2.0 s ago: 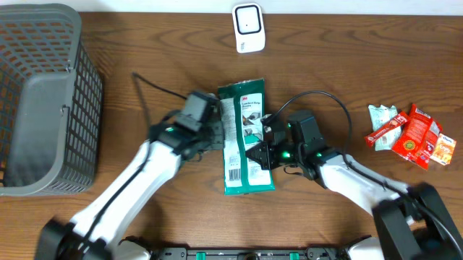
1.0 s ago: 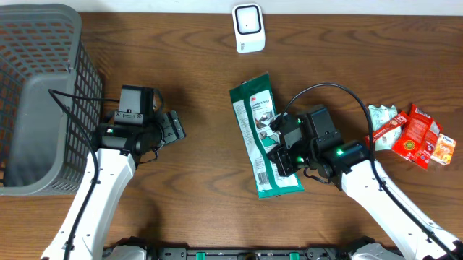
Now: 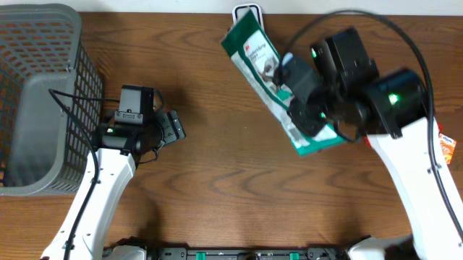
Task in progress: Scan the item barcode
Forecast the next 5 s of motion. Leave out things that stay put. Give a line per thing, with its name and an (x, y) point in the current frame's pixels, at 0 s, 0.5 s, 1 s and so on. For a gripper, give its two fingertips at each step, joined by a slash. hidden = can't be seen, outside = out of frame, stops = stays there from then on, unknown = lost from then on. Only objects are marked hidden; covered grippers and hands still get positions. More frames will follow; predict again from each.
green 3M gloves package: (279, 85) (254, 41) (219, 28) (210, 16) (210, 18) (210, 19) (210, 19) (213, 15) (232, 17) (263, 37) (321, 65)
robot's right gripper: (292, 110)/(292, 110) (276, 55)/(276, 55) (245, 27)/(245, 27) (223, 8)/(223, 8) (226, 14)/(226, 14) (228, 26)/(228, 26) (226, 25)/(226, 25) (227, 20)/(227, 20) (234, 13)/(234, 13) (262, 39)/(262, 39) (333, 81)/(333, 81)

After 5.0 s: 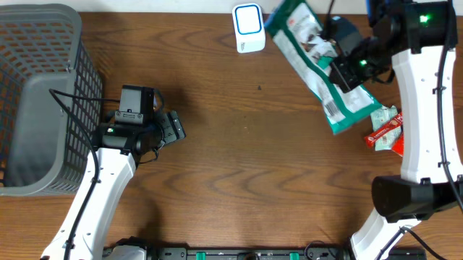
green 3M gloves package: (321, 65) (375, 108) (364, 118) stops
robot's right gripper: (333, 81)/(333, 81) (373, 121)/(373, 121) (368, 122)/(402, 131) (369, 122)/(403, 130) (369, 122)/(403, 130) (377, 114)/(413, 123) (407, 99)/(455, 110) (391, 131)/(449, 133) (388, 180)/(448, 178) (365, 169)/(418, 165) (352, 139)/(402, 136)

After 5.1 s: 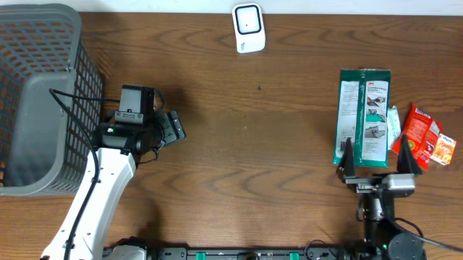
robot's left gripper: (151, 131)/(179, 121) (151, 131)/(179, 121) (151, 131)/(179, 121) (151, 131)/(179, 121) (151, 131)/(179, 121) (143, 123)/(173, 113) (107, 133)/(141, 128) (80, 178)/(115, 175) (56, 159)/(94, 163) (74, 136)/(110, 142) (105, 137)/(136, 136)
robot's right gripper: (348, 139)/(396, 136) (329, 150)/(368, 145) (333, 148)/(372, 147) stops

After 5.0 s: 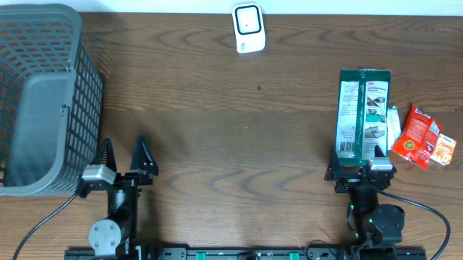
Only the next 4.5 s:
robot's left gripper: (103, 136)/(135, 135) (114, 140)/(149, 141) (123, 141)/(158, 147) (113, 145)/(147, 145) stops

